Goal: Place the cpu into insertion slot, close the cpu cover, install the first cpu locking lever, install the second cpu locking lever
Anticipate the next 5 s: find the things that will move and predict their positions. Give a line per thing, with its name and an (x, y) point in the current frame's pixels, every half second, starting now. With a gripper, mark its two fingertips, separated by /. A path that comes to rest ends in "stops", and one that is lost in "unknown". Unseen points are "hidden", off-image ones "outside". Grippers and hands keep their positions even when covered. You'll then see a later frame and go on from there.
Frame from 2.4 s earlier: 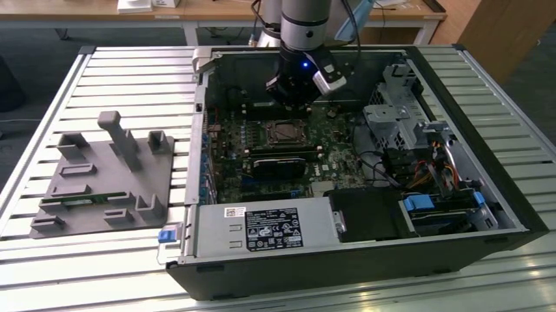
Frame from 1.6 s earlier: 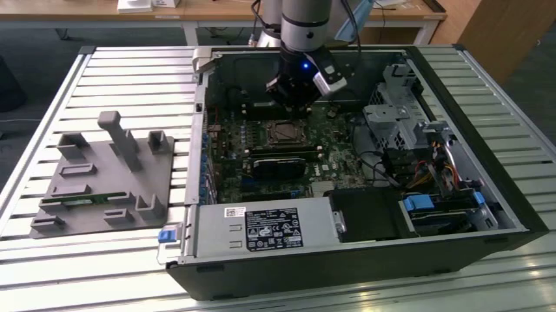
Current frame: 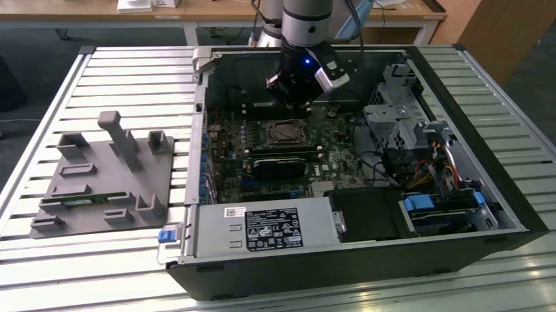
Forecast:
gripper: (294, 121)/(293, 121) (294, 120)/(294, 120) (295, 124)/(294, 124) (296, 130)/(296, 130) (295, 130)/(295, 130) (296, 131)/(295, 131) (296, 135)/(296, 135) (297, 138)/(296, 138) (296, 142)/(295, 142) (287, 144)/(286, 144) (281, 145)/(280, 145)

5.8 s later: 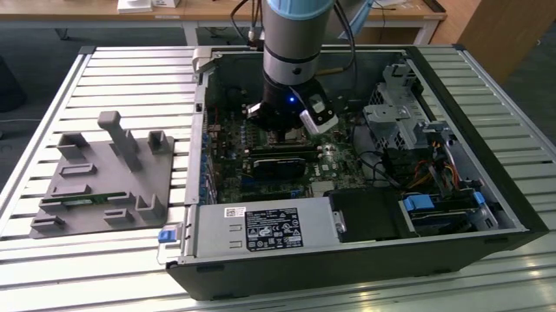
gripper: (279, 145)/(279, 145) (277, 147)/(276, 147) (275, 149)/(275, 149) (275, 151)/(274, 151) (275, 153)/(274, 153) (274, 154)/(273, 154) (271, 154)/(270, 154) stops

